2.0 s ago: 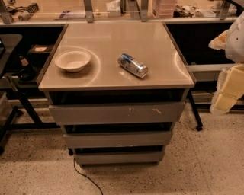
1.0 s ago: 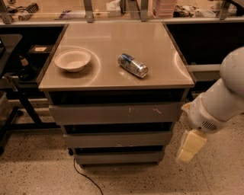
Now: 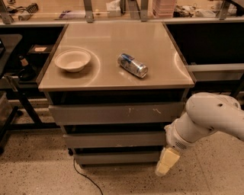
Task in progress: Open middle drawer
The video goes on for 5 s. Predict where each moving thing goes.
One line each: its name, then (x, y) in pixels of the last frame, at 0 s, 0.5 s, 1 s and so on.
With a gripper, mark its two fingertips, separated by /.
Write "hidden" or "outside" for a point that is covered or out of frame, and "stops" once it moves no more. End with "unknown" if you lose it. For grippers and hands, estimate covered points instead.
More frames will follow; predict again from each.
robot gripper: (159, 174)/(165, 128) (147, 169)/(157, 129) (133, 163)/(146, 129) (131, 168)/(143, 133) (130, 168)/(143, 134) (131, 166)/(143, 134) (130, 162)/(143, 132) (129, 157)/(142, 129) (127, 157)/(141, 129) (128, 160)/(139, 132) (129, 162)/(140, 134)

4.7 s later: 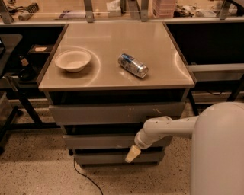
grey drawer: (118, 136) (117, 138) (118, 140) (118, 141) (118, 141) (118, 141) (118, 141) (118, 141) (118, 141) (118, 142) (118, 144)
robot gripper: (128, 161)/(139, 133) (129, 162)/(140, 135) (137, 170)/(149, 140) (153, 186)/(169, 158) (154, 187)/(172, 156) (138, 177)/(154, 149) (125, 169)/(140, 144) (117, 166)/(131, 139) (117, 167)/(129, 140) (119, 170)/(130, 143) (124, 174)/(133, 147)

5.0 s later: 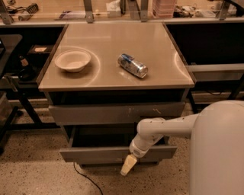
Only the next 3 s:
grey drawer: (118, 144) (118, 147) (118, 150) (118, 151) (118, 153) (118, 156) (118, 159)
robot gripper: (124, 174)/(133, 147) (132, 180)/(141, 153) (136, 185)/(146, 157) (140, 189)/(150, 160) (143, 192)/(153, 163) (149, 193)/(158, 169) (156, 193)/(164, 174)

